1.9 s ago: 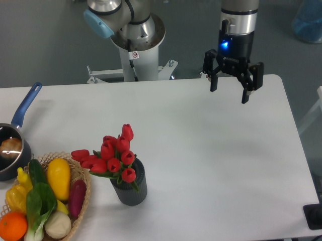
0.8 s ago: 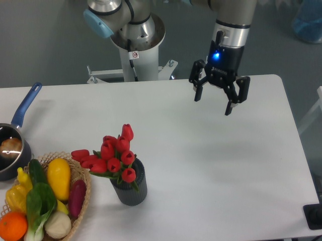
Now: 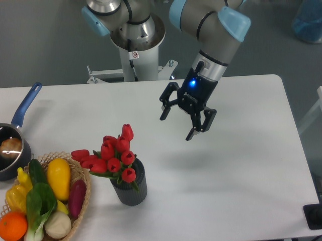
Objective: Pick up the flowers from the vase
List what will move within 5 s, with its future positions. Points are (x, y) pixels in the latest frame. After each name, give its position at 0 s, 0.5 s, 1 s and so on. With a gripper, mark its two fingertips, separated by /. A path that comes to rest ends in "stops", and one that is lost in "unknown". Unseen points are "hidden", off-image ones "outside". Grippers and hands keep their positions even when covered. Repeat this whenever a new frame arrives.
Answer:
gripper: (187, 139)/(163, 120) (169, 148)/(147, 127) (156, 152)/(135, 130) (146, 157)/(126, 133) (138, 165)/(119, 140) (134, 170)/(116, 144) (131, 173)/(113, 147) (128, 174)/(111, 148) stops

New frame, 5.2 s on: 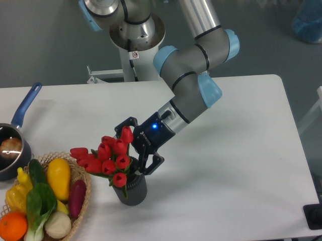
red tulip bouquet: (109, 162) (105, 160) (111, 160) (109, 160) (105, 160) (105, 160) (105, 160) (105, 160) (103, 160) (101, 160) (99, 160)
dark grey ribbed vase: (129, 182) (126, 184) (126, 184) (124, 183) (123, 183) stops
gripper: (127, 175)/(111, 149) (123, 173)/(111, 155) (128, 174)/(113, 152) (133, 174)/(116, 148) (125, 171)/(108, 144) (129, 170)/(111, 144) (127, 170)/(110, 144) (125, 171)/(109, 144) (122, 171)/(108, 147) (118, 169)/(107, 151) (117, 169)/(108, 153)

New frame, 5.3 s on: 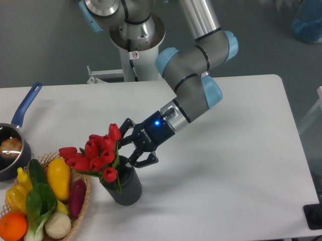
red tulip bouquet: (98, 160) (98, 161) (99, 162) (99, 163) (99, 161) (100, 156) (102, 149) (105, 140) (121, 129) (146, 115) (163, 109)
dark grey ribbed vase: (121, 181) (120, 180) (120, 179) (119, 178) (119, 178) (119, 178) (118, 178) (118, 178) (120, 176) (118, 173) (119, 172)
gripper: (118, 169)/(109, 153) (117, 166)/(111, 156) (117, 166)/(111, 156) (117, 165)/(112, 157) (116, 163)/(111, 155) (116, 160)/(111, 152) (118, 151)/(113, 143) (120, 143)/(113, 134) (132, 134)/(125, 125) (153, 122)/(145, 113) (166, 113)/(158, 105)

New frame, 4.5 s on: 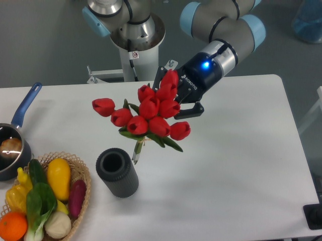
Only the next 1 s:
red tulip bouquet: (146, 115) (163, 109) (186, 103)
gripper: (153, 122)/(145, 113) (166, 113)/(158, 105) (188, 109)/(179, 101)

